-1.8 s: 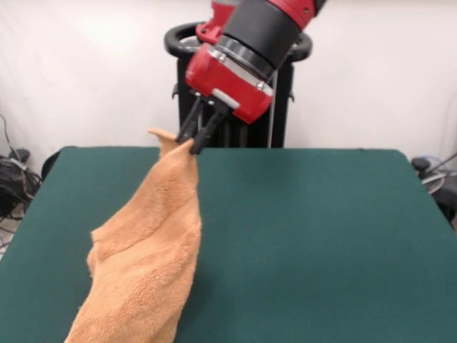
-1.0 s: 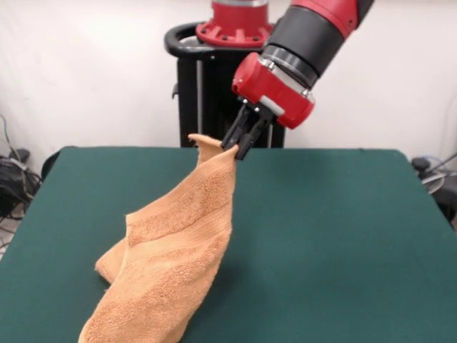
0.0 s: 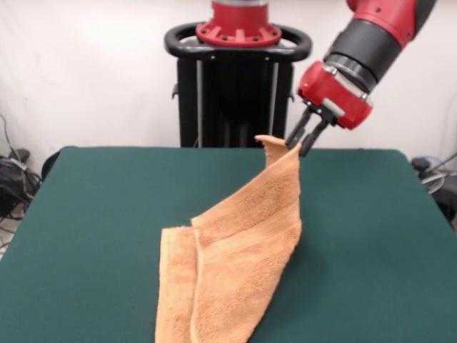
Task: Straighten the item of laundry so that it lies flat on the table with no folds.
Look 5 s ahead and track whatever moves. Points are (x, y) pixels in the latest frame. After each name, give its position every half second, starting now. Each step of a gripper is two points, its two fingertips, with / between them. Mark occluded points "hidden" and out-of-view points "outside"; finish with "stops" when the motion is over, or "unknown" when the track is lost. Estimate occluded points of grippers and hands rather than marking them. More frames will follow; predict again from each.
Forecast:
orange towel: (232, 250) (241, 248) (251, 244) (257, 244) (259, 249) stops
gripper: (297, 150)/(297, 150) (306, 148)/(306, 148) (323, 154)/(323, 154) (334, 160)/(334, 160) (338, 167)/(320, 153) (319, 161)/(301, 146) (249, 181)/(230, 168) (193, 201)/(176, 190) (237, 208)/(216, 200) (277, 214)/(254, 207) (299, 211)/(275, 205)

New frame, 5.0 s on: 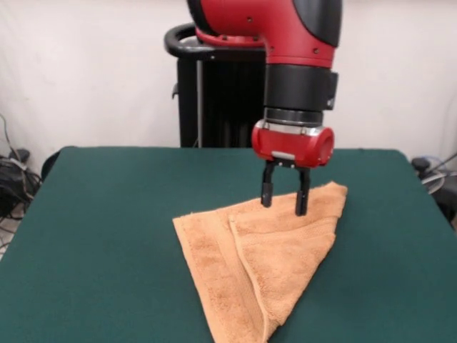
gripper: (293, 213)/(269, 206) (302, 215)/(278, 209) (281, 221)/(260, 213) (257, 219)/(239, 209) (248, 222)/(232, 213) (249, 222)/(232, 213) (243, 220)/(243, 220) (243, 220)/(243, 220) (244, 218)/(244, 218) (248, 207)/(248, 207) (255, 209)/(255, 209)

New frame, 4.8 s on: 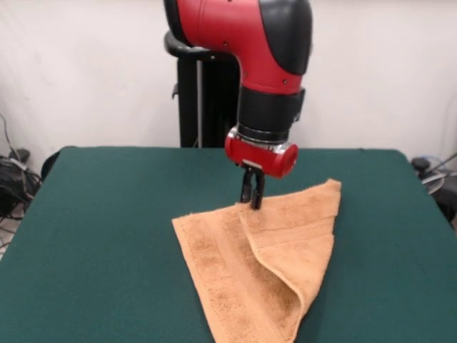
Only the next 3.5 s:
orange towel: (261, 256) (270, 262) (280, 264) (285, 262) (288, 261) (293, 263) (298, 266) (298, 266)
gripper: (250, 205)/(250, 205) (274, 223)/(274, 223) (328, 246)/(328, 246) (375, 243)/(375, 243) (401, 240)/(401, 240) (434, 237)/(408, 235) (445, 229)/(418, 226) (398, 234)/(372, 228)

